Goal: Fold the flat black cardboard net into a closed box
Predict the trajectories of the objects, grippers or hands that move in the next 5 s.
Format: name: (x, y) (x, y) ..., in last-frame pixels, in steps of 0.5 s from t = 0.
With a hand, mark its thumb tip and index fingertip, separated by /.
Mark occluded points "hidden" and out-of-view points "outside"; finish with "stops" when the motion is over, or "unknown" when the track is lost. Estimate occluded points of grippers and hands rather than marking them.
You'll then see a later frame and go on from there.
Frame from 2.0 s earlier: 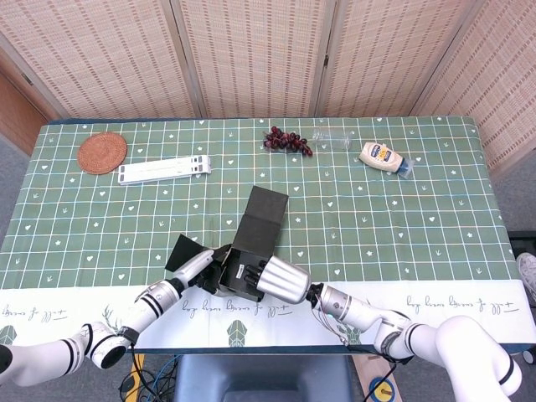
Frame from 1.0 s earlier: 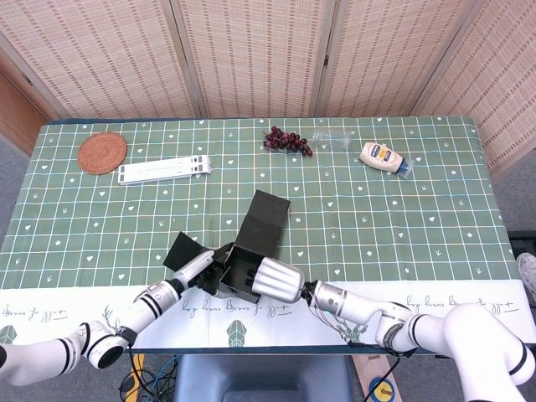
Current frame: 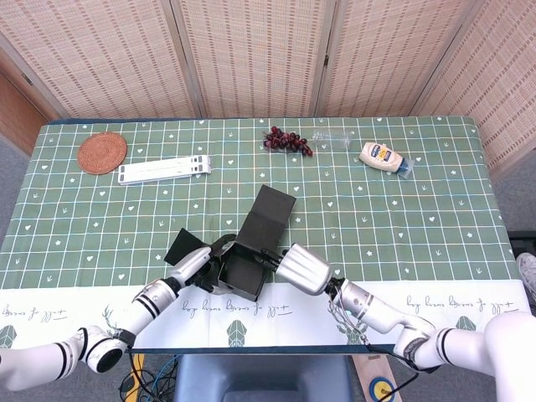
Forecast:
black cardboard box: (243, 248) (244, 248) (241, 246) (226, 238) (226, 238) (226, 238) (225, 233) (229, 213) (245, 208) (239, 216) (228, 226)
left robot hand: (231, 291)/(237, 236) (218, 288)/(223, 232) (210, 284)/(211, 226) (205, 284)/(205, 225) (208, 286)/(208, 227) (208, 286)/(208, 227) (201, 282)/(198, 222) (187, 266)/(175, 208) (160, 251)/(136, 199) (170, 249)/(148, 195) (181, 255)/(157, 190)
right robot hand: (270, 275)/(254, 257) (301, 274)/(279, 254) (291, 269)/(270, 248) (278, 259)/(255, 232) (277, 281)/(265, 229) (262, 282)/(261, 229) (249, 275)/(254, 226) (245, 259)/(260, 216) (262, 250)/(285, 212) (259, 259)/(283, 218) (252, 270)/(273, 225)

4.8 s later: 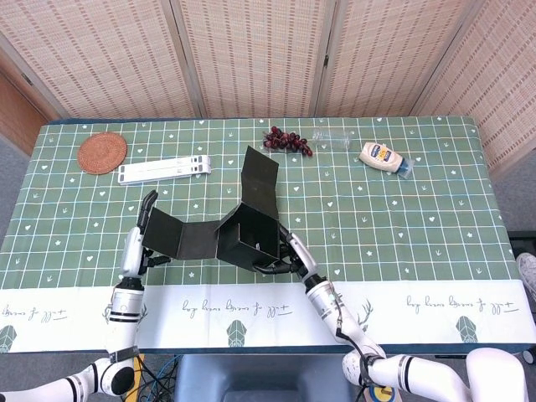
black cardboard box: (231, 224) (224, 230) (234, 228) (238, 231) (241, 234) (243, 236) (243, 238) (242, 239) (243, 242) (243, 244) (250, 237)
left robot hand: (181, 254)/(157, 192) (181, 258)/(157, 188) (186, 259)/(166, 193) (200, 264)/(195, 210) (213, 269)/(220, 227) (223, 271)/(235, 242) (224, 274)/(238, 250) (222, 277)/(236, 255) (222, 279)/(237, 259) (223, 280)/(236, 260) (224, 280)/(239, 249)
right robot hand: (254, 266)/(276, 223) (249, 276)/(269, 228) (247, 279)/(265, 232) (249, 282)/(264, 236) (250, 284)/(264, 240) (252, 286)/(265, 242) (253, 288)/(264, 241) (252, 289)/(263, 243) (253, 292)/(264, 246) (254, 294)/(264, 247) (259, 286)/(271, 241)

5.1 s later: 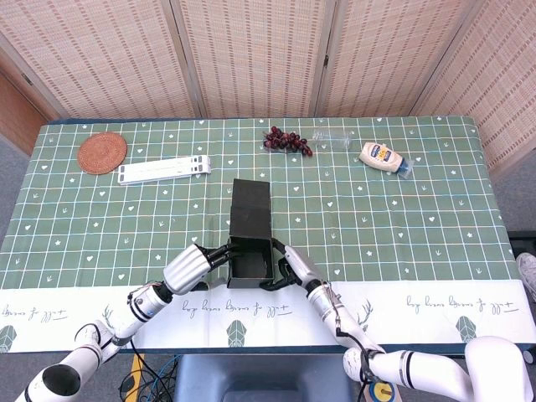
black cardboard box: (251, 235) (256, 225) (250, 229) (258, 231) stops
left robot hand: (224, 281)/(240, 247) (215, 274)/(228, 230) (201, 265)/(204, 217) (199, 269)/(197, 214) (198, 271)/(194, 214) (208, 285)/(204, 228) (223, 296)/(216, 241) (238, 292)/(229, 240) (246, 286)/(235, 236) (251, 285)/(236, 238) (252, 283)/(237, 239)
right robot hand: (260, 285)/(272, 240) (265, 276)/(278, 232) (259, 278)/(270, 230) (270, 283)/(277, 234) (276, 287)/(278, 233) (288, 283)/(288, 224) (303, 270)/(310, 207) (309, 270)/(317, 208) (313, 272)/(321, 209) stops

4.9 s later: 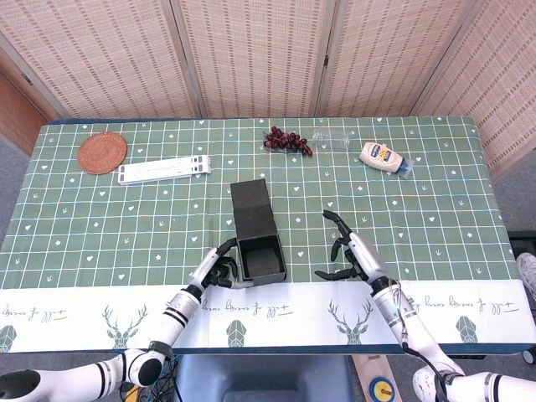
black cardboard box: (256, 233) (254, 229) (264, 235) (269, 247) (261, 265) (242, 259) (243, 260) (243, 259) (240, 249) stops
left robot hand: (253, 284)/(238, 240) (246, 281)/(233, 234) (247, 294)/(240, 242) (252, 299)/(246, 247) (240, 284)/(245, 240) (226, 275)/(224, 223) (223, 272)/(210, 221) (204, 261)/(185, 210) (194, 256)/(173, 204) (192, 256)/(171, 203) (187, 256)/(168, 201)
right robot hand: (315, 272)/(323, 213) (310, 265)/(318, 214) (285, 250)/(288, 201) (275, 230)/(265, 183) (242, 245)/(241, 207) (242, 259)/(238, 219) (243, 265)/(228, 217) (250, 272)/(229, 230) (253, 267)/(234, 238) (255, 265)/(237, 240) (263, 261)/(243, 234)

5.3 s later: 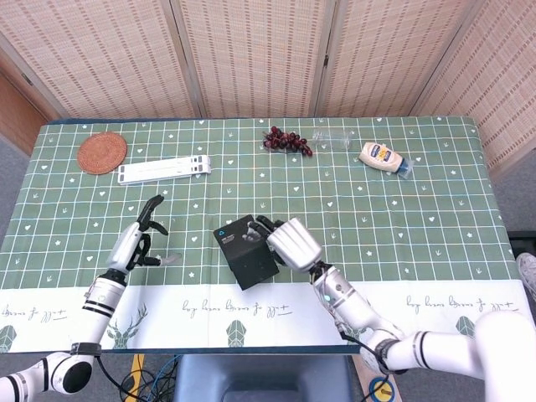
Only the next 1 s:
left robot hand: (181, 255)/(163, 198) (131, 258)/(120, 202) (93, 286)/(80, 232)
right robot hand: (272, 255)/(249, 224) (350, 245)/(338, 213) (410, 270)/(405, 234)

